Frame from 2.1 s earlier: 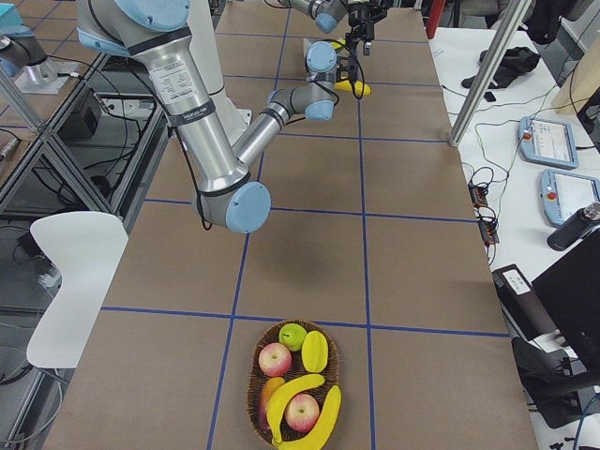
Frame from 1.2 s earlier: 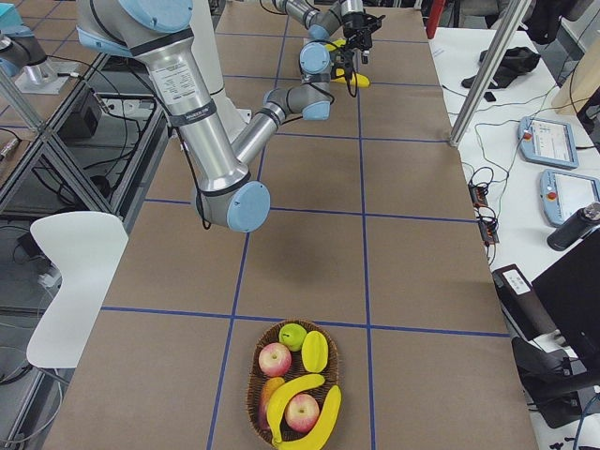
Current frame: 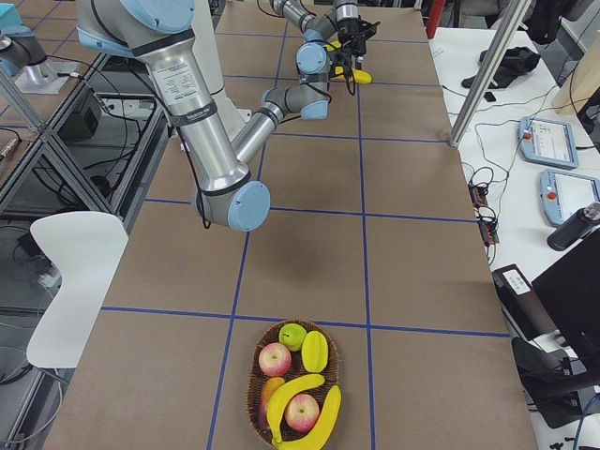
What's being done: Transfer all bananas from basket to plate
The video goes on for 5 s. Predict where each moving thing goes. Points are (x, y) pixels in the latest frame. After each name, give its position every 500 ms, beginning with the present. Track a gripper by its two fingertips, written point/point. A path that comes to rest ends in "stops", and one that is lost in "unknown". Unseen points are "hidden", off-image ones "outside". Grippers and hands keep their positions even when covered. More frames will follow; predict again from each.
yellow banana: (353, 75) (351, 75) (349, 75) (347, 73) (345, 64) (341, 53) (336, 41) (334, 36) (333, 34) (328, 34) (322, 35)
robot's left gripper: (344, 78)/(358, 71) (345, 79)/(356, 73) (346, 80)/(353, 76) (346, 79)/(353, 76) (350, 68)/(356, 64) (352, 49)/(358, 47) (341, 41)/(345, 41) (338, 35)/(343, 36) (336, 34)/(341, 37) (330, 35)/(335, 38) (324, 34)/(329, 37)
robot's right gripper: (327, 67)/(327, 78) (324, 66)/(325, 77) (324, 66)/(325, 77) (322, 58)/(324, 84) (324, 75)/(326, 101) (333, 103)/(332, 129) (339, 130)/(336, 156) (342, 138)/(338, 163) stops

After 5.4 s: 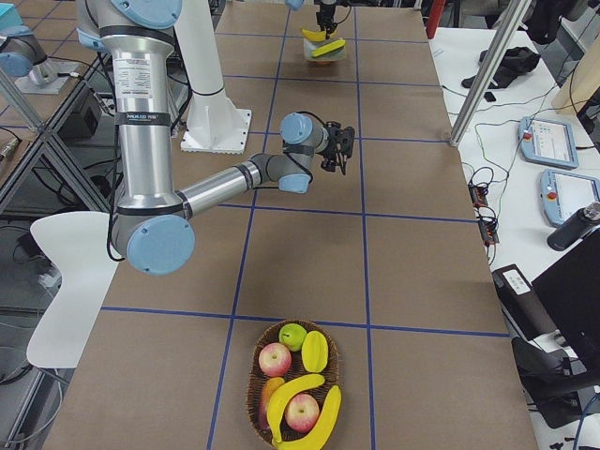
yellow banana: (318, 36) (320, 41) (323, 47) stops
robot's left gripper: (322, 34)/(327, 38) (319, 33)/(326, 39) (318, 31)/(328, 40) (323, 32)/(332, 39) (329, 32)/(338, 39) (332, 33)/(341, 39) (334, 35)/(344, 41) stops
robot's right gripper: (342, 138)/(338, 163) (342, 137)/(338, 163) (341, 139)/(338, 165) (343, 151)/(338, 177) (343, 183)/(340, 210) (348, 225)/(348, 255) (337, 273)/(342, 305) (314, 320)/(325, 353) (289, 347)/(306, 380) (286, 363)/(308, 394) (286, 375)/(310, 406)

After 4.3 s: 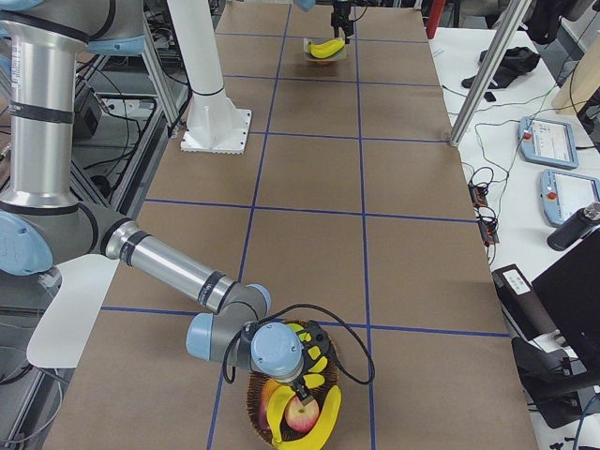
curved yellow banana: (287, 397) (287, 397) (287, 397) (287, 397) (287, 396) (287, 395) (287, 394) (311, 376) (333, 336) (349, 275) (366, 213)
robot's left gripper: (337, 38)/(346, 44) (337, 37)/(346, 43) (337, 39)/(347, 45) (337, 40)/(347, 45) (337, 40)/(347, 45) (337, 40)/(348, 45) (337, 41)/(348, 46) (338, 41)/(349, 46) (339, 42)/(350, 46) (346, 45)/(357, 47) (352, 53)/(365, 53)
robot's right gripper: (284, 357)/(303, 389) (289, 372)/(313, 402) (283, 377)/(306, 408) (276, 378)/(300, 407) (269, 381)/(293, 409) (269, 383)/(290, 408) (273, 389)/(284, 402) (299, 369)/(311, 383) (326, 328)/(335, 343) (343, 267)/(350, 282) (354, 200)/(359, 213)

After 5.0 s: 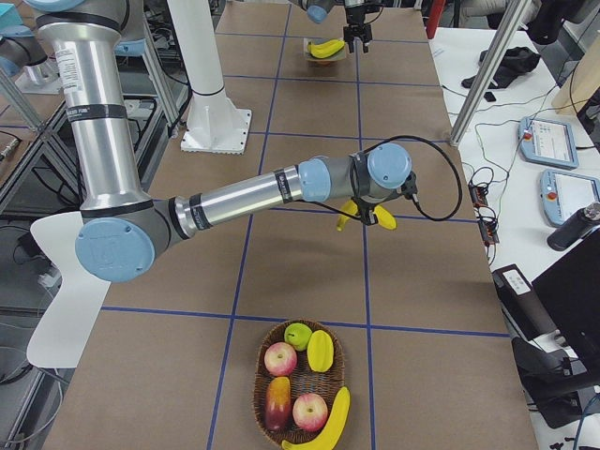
curved yellow banana: (366, 213) (371, 173) (365, 144) (357, 116) (350, 101) (346, 94) (344, 90) (342, 88) (341, 86) (340, 83) (339, 80)
robot's left gripper: (352, 53)/(365, 53) (354, 53)/(368, 52) (353, 55)/(368, 53) (350, 58)/(366, 56) (350, 58)/(366, 55) (348, 62)/(365, 58) (342, 67)/(358, 62) (336, 72)/(351, 69) (336, 73)/(349, 70) (335, 73)/(348, 70) (333, 76)/(346, 73)
robot's right gripper: (354, 200)/(359, 213) (357, 149)/(360, 161) (354, 119)/(357, 131) (343, 101)/(345, 112) (336, 87)/(337, 98) (330, 79)/(331, 90) (328, 76)/(329, 87) (325, 77)/(327, 88) (324, 78)/(327, 88) (323, 79)/(326, 88) (320, 73)/(325, 82)

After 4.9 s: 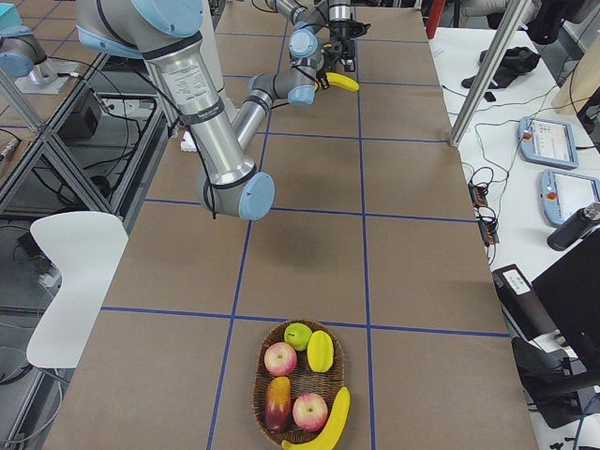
curved yellow banana: (339, 81) (338, 77) (336, 73) (336, 71) (335, 70) (335, 65) (335, 55) (335, 44) stops
robot's left gripper: (334, 75)/(346, 72) (332, 76)/(344, 73) (331, 76)/(342, 73) (331, 76)/(342, 73) (333, 77)/(338, 75) (330, 74)/(335, 72) (331, 55)/(335, 54) (336, 42)/(339, 42) (338, 44)/(341, 45) stops
robot's right gripper: (321, 74)/(325, 83) (319, 71)/(324, 80) (317, 67)/(321, 76) (316, 65)/(321, 74) (315, 63)/(322, 77) (312, 63)/(323, 84) (315, 79)/(325, 100) (319, 86)/(328, 107) stops

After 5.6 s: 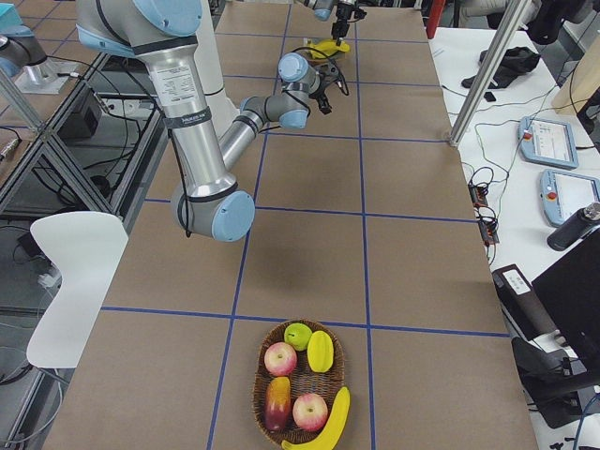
robot's left gripper: (333, 46)/(337, 46) (330, 42)/(337, 42) (336, 23)/(343, 20) (347, 7)/(353, 2) (358, 1)/outside outside outside/(366, 2) outside/(364, 3) stops
robot's right gripper: (321, 86)/(329, 108) (322, 85)/(329, 107) (331, 96)/(336, 119) (343, 143)/(344, 167) (346, 166)/(346, 190) (350, 194)/(352, 218) (354, 245)/(360, 273) (340, 315)/(351, 348) (322, 363)/(335, 401) (315, 398)/(334, 437) (306, 425)/outside

